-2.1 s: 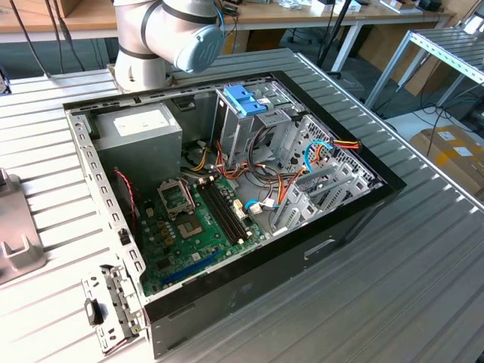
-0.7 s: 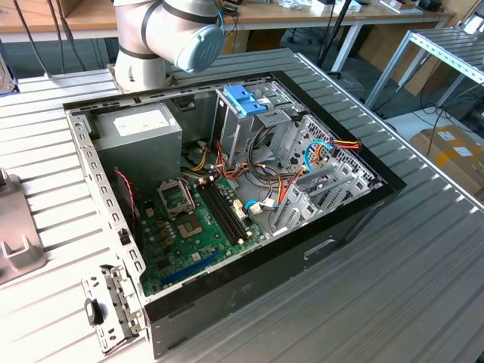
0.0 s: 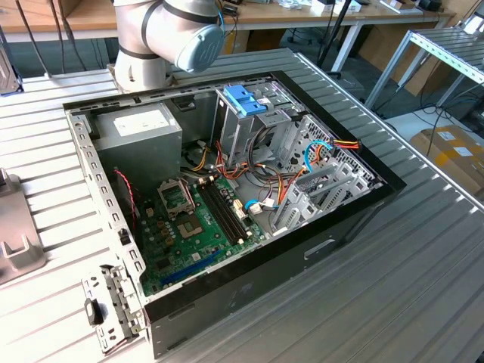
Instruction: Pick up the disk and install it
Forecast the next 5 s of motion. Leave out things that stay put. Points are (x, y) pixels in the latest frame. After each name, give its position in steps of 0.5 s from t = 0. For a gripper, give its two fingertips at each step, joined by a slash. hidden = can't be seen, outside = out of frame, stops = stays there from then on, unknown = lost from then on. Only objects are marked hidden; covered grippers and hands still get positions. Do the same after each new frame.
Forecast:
hard disk in blue caddy: (7, 72) (8, 69) (9, 66) (10, 63) (11, 61) (12, 58) (14, 57) (15, 55) (17, 53) (19, 51) (21, 50)

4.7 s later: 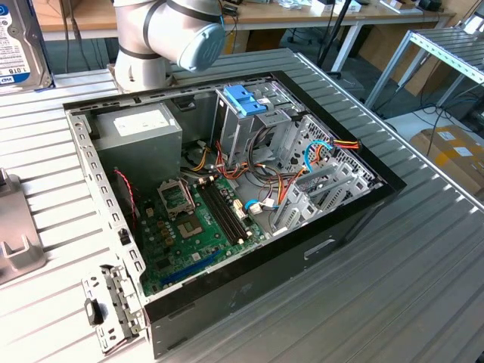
hard disk in blue caddy: (20, 51) (22, 50) (24, 49) (26, 48) (27, 46) (28, 45) (29, 44) (31, 43) (33, 42) (36, 42) (40, 41)
gripper: outside outside outside outside outside outside outside outside outside outside outside/(4, 20)

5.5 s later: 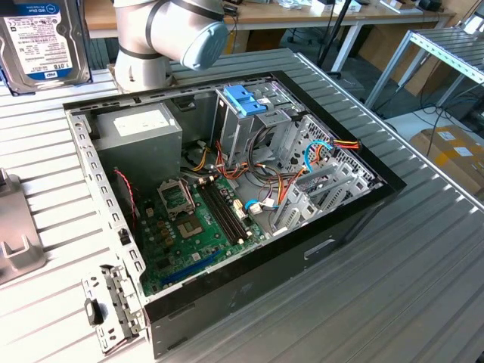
hard disk in blue caddy: (43, 41) (47, 41) (51, 41) (55, 40) (60, 40) (66, 40) (71, 39) (76, 39) (81, 38) (86, 38) (91, 38)
gripper: (4, 9)/(9, 20) (8, 8)/(14, 20) (13, 8)/(19, 19) (18, 8)/(24, 19) (24, 8)/(31, 19) (30, 7)/(37, 18) (37, 7)/(44, 18) (43, 7)/(50, 18) (49, 7)/(56, 17) (54, 6)/(61, 17) (61, 6)/(68, 17)

